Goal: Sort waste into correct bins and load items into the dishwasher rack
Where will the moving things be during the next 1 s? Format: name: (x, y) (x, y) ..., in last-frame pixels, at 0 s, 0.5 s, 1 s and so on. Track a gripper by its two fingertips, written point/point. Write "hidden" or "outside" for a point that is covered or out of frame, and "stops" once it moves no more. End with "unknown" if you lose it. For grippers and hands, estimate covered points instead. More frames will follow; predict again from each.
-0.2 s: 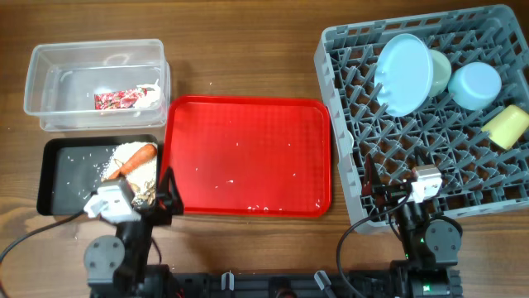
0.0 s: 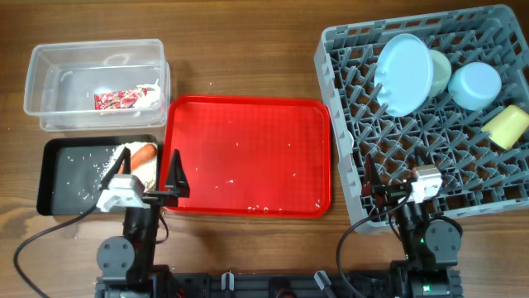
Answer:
robot's left gripper: (128, 149)/(174, 151) (144, 156)/(188, 160) (145, 156)/(188, 160)

